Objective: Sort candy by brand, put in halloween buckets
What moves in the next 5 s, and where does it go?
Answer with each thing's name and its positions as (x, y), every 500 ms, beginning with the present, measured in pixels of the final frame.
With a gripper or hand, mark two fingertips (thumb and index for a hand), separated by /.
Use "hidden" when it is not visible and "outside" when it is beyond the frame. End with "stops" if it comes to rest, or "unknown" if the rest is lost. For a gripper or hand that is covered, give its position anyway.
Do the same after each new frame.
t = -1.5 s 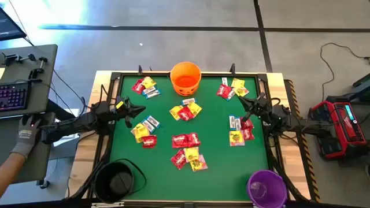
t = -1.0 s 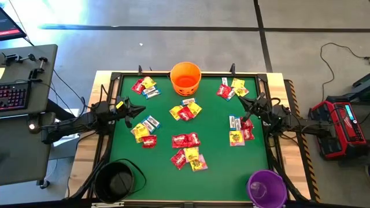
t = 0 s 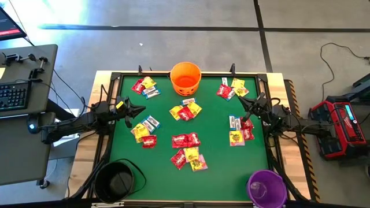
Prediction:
robot's right gripper: (238, 97)/(238, 97) (239, 97)/(239, 97) (238, 97)/(238, 97) (238, 97)/(238, 97) (239, 97)/(239, 97) (240, 95)/(240, 95) (239, 96)/(239, 96) (240, 98)/(240, 98) (239, 100)/(239, 98) (229, 111)/(229, 109) (234, 121)/(237, 115)

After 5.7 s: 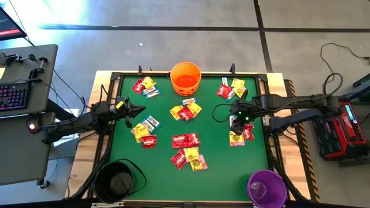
robot's right gripper: (232, 127)/(235, 122) (233, 124)/(235, 122) (234, 119)/(236, 117) (236, 115)/(239, 114) (237, 116)/(242, 113) (236, 114)/(241, 110) (238, 118)/(243, 113) (240, 119)/(244, 114) (242, 121)/(245, 115) (244, 123)/(246, 118) (242, 123)/(244, 119)

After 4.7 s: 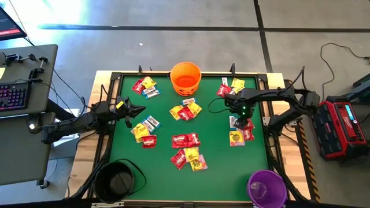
red candy packet: (247, 124) (245, 125) (243, 124) (242, 123) (227, 120) (214, 115) (203, 109) (196, 101) (195, 94) (196, 91) (197, 91)
robot's left gripper: (146, 108)/(146, 108) (146, 108)/(146, 108) (146, 108)/(146, 108) (146, 108)/(146, 108) (146, 108)/(146, 108) (145, 106)/(145, 106) (139, 99)/(139, 99) (143, 96)/(143, 96) (168, 91)/(169, 96) (185, 90)/(187, 99) (190, 89)/(193, 98)
robot's right gripper: (243, 124)/(246, 119) (242, 122)/(244, 120) (245, 122)/(246, 122) (244, 120)/(244, 120) (230, 120)/(230, 120) (211, 115)/(211, 115) (206, 107)/(206, 107) (194, 101)/(194, 101) (196, 93)/(196, 93) stops

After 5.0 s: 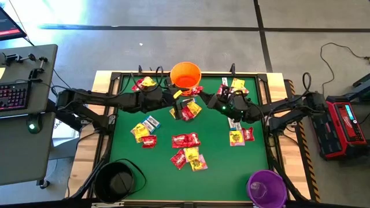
red candy packet: (197, 91) (196, 91) (185, 97) (159, 123) (128, 157) (116, 171) (117, 173) (117, 175) (117, 176) (118, 180) (119, 187)
robot's left gripper: (190, 89)/(193, 98) (192, 94)/(193, 96) (186, 95)/(186, 95) (153, 121)/(153, 121) (118, 159)/(118, 159) (111, 174)/(111, 174) (112, 176)/(112, 176) (112, 180)/(112, 180) (113, 178)/(113, 178) (113, 181)/(113, 181) (114, 182)/(112, 185)
robot's right gripper: (198, 91)/(198, 91) (197, 92)/(197, 92) (198, 93)/(199, 92) (201, 97)/(204, 96) (201, 100)/(203, 98) stops

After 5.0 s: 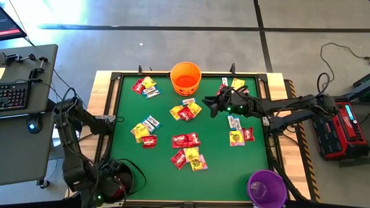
robot's left gripper: (114, 182)/(112, 185) (109, 176)/(108, 178) (125, 138)/(125, 138) (137, 110)/(137, 110) (142, 108)/(142, 108) (139, 96)/(139, 96) (137, 85)/(140, 88) (134, 87)/(140, 92) (132, 86)/(138, 90) (137, 78)/(143, 83) (142, 79)/(148, 83)

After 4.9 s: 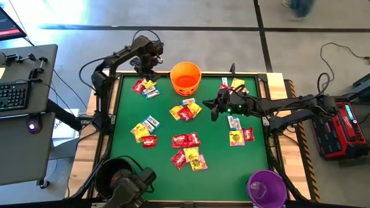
red candy packet: (138, 87) (138, 87) (138, 87) (138, 87) (138, 87) (138, 87) (139, 87) (143, 89) (147, 91) (147, 90) (148, 121)
hand on the left: outside outside outside outside outside (262, 15)/(259, 18) (272, 48)/(269, 52) (279, 73)/(278, 78) (286, 96)/(287, 101) stops
robot's left gripper: (142, 78)/(147, 82) (144, 81)/(150, 85) (142, 93)/(147, 95) (138, 95)/(142, 96) (136, 91)/(142, 93) (136, 90)/(141, 92) (137, 89)/(139, 90) (139, 91)/(139, 91) (142, 90)/(142, 90) (146, 97)/(146, 97) (142, 127)/(142, 127)

